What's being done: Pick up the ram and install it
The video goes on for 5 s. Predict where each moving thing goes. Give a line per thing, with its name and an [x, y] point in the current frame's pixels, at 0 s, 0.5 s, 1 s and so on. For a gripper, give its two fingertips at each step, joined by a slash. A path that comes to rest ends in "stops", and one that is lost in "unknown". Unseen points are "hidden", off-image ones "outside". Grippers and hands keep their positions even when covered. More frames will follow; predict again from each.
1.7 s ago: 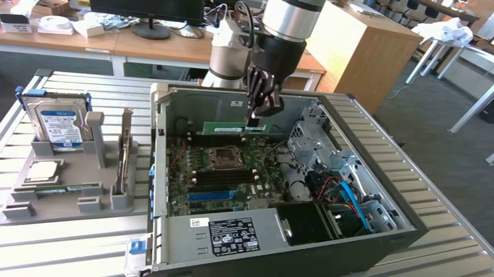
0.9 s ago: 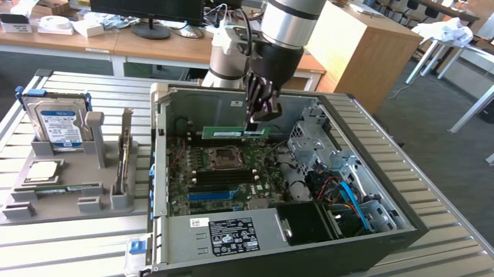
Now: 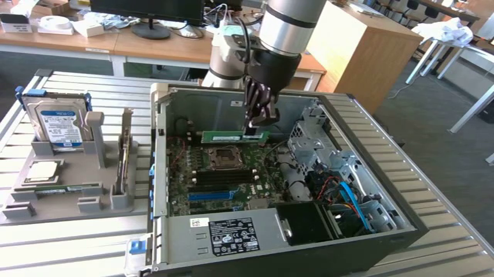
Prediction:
green RAM stick: [235, 137] [234, 138] [234, 139] [234, 140] [234, 140] [234, 140] [234, 141] [234, 142] [234, 144] [233, 147] [233, 149]
gripper: [248, 133]/[248, 134] [247, 135]/[247, 136] [247, 136]/[247, 137] [247, 136]/[247, 137] [247, 136]/[247, 137] [247, 136]/[247, 137] [247, 137]/[247, 137] [246, 139]/[246, 139] [246, 141]/[246, 142] [245, 143]/[245, 144] [244, 146]/[245, 147]

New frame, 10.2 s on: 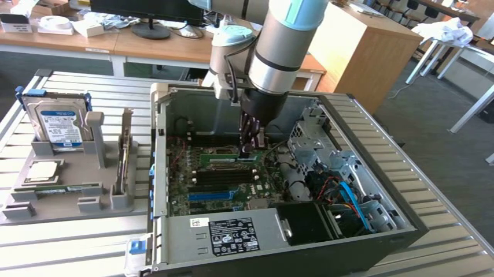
green RAM stick: [231, 159] [231, 159] [231, 160] [231, 161] [230, 163] [230, 164] [229, 166] [228, 167] stops
gripper: [242, 156]/[242, 157] [242, 156]/[242, 157] [242, 156]/[242, 157] [242, 158]/[242, 158] [241, 160]/[241, 160] [241, 161]/[241, 162] [240, 163]/[240, 163] stops

